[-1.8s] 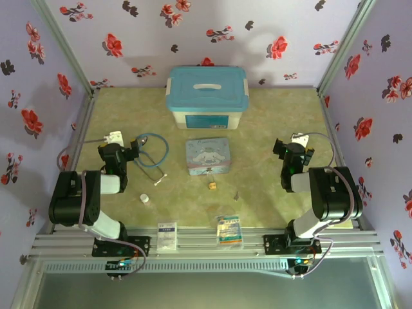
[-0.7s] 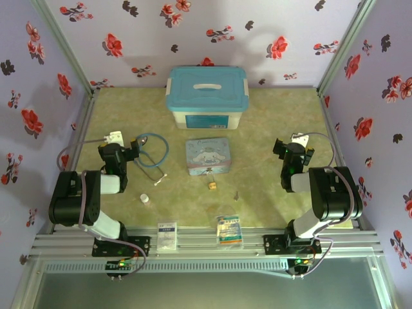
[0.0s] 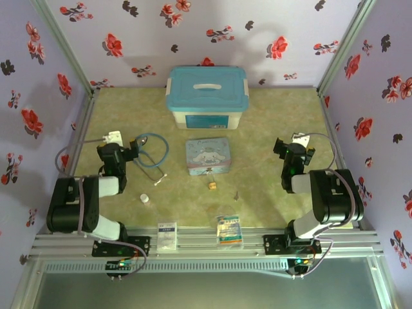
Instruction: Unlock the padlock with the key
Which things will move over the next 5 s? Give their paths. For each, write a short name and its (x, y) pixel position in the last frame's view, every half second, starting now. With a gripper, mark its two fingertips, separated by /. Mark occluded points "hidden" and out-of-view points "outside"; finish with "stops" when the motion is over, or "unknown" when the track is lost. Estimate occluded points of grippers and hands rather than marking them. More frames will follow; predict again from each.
robot's left gripper: (108, 144)/(130, 140) (105, 133)/(127, 126) (153, 145)/(172, 142) (191, 165)/(210, 167) (198, 172)/(217, 173) (196, 177)/(215, 176) stops
robot's right gripper: (284, 139)/(306, 146) (288, 124)/(310, 134) (250, 155)/(269, 160) (237, 187)/(249, 189) (234, 194)/(243, 195) (236, 195)/(242, 196) (236, 195)/(240, 196) (236, 197)/(238, 197) (232, 197)/(244, 198) (231, 200)/(239, 200) (234, 200)/(235, 200)

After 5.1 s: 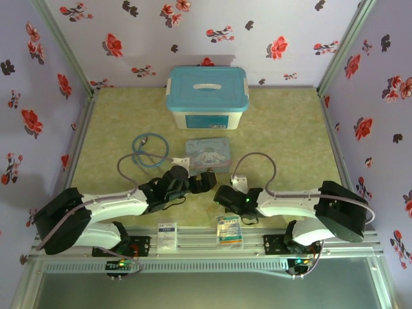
small metal key: hidden (233, 193) (221, 187) (219, 181) (217, 178) (214, 165) (211, 158) stops
robot's left gripper: (198, 178)/(215, 176) (203, 172)/(219, 173) (214, 170)/(222, 173) (213, 171)/(217, 170) (216, 171)/(216, 171) (212, 159)/(212, 159) (210, 148)/(210, 148) stops
robot's right gripper: (235, 200)/(235, 200) (234, 195)/(234, 195) (221, 187)/(221, 187) (219, 181)/(219, 181) (218, 179)/(218, 179) (214, 170)/(222, 169) (215, 158)/(216, 159) stops

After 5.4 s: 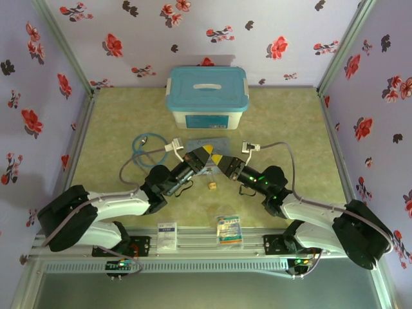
small metal key: (212, 155) (212, 155) (213, 155) (223, 169) (236, 181) (238, 182) (240, 183) (236, 187) (231, 187) (226, 185) (224, 184)
robot's left gripper: (212, 146)/(212, 146) (212, 146)/(212, 146) (209, 149)/(211, 146) (199, 154)/(212, 150) (206, 181)/(221, 179) (208, 181)/(221, 180) (210, 182)/(216, 181) (214, 181)/(216, 181) (215, 180)/(217, 180) (214, 177)/(216, 176) (214, 175)/(215, 174)
robot's right gripper: (214, 156)/(214, 157) (213, 156)/(213, 156) (215, 157)/(215, 157) (225, 173)/(225, 173) (239, 183)/(239, 183) (241, 184)/(241, 184) (241, 184)/(241, 184) (236, 187)/(236, 187) (233, 189)/(233, 189) (228, 185)/(228, 185) (224, 184)/(224, 184)

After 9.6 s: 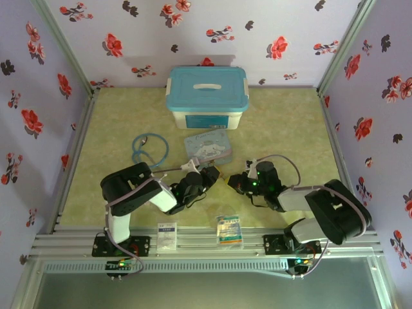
small blue cartoon tin box: (208, 148) (207, 148) (207, 148) (209, 148) (211, 148) (213, 149) (215, 151) stops
robot's left gripper: (219, 170)/(219, 169) (217, 170)/(218, 169) (217, 170)/(218, 169) (219, 170)/(220, 169) (221, 170)/(221, 169) (220, 170)/(221, 169) (224, 175)/(226, 173) (225, 177)/(228, 173) (222, 176)/(224, 173) (223, 175)/(224, 174) (227, 170)/(227, 169)

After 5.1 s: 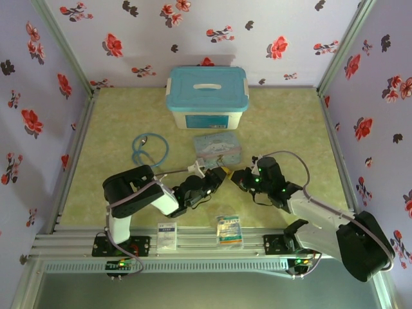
small blue cartoon tin box: (218, 150) (216, 149) (216, 152) (215, 152) (215, 153) (214, 153) (214, 153) (214, 152) (212, 152) (211, 153) (208, 154)
brass padlock: (227, 171) (224, 171) (221, 174) (220, 174) (218, 175) hidden hidden hidden (214, 176) (211, 176) (207, 177)
small metal key: (231, 177) (229, 176) (227, 182) (226, 183) hidden hidden hidden hidden (220, 184) (217, 184) (212, 185)
robot's left gripper: (227, 171)/(228, 170) (225, 172)/(226, 171) (223, 178)/(224, 177) (223, 178)/(223, 177) (221, 178)/(222, 177) (220, 178)/(221, 177) (221, 178)/(221, 177) (219, 179)/(220, 178) (216, 180)/(217, 179) (213, 180)/(214, 179) (207, 181)/(208, 180)
robot's right gripper: (231, 177)/(231, 177) (229, 178)/(229, 178) (233, 177)/(236, 179) (229, 182)/(235, 181) (223, 188)/(230, 184) (226, 189)/(231, 186) (221, 188)/(226, 184) (221, 187)/(222, 186) (216, 189)/(217, 188) (216, 188)/(224, 186) (224, 177)/(236, 177)

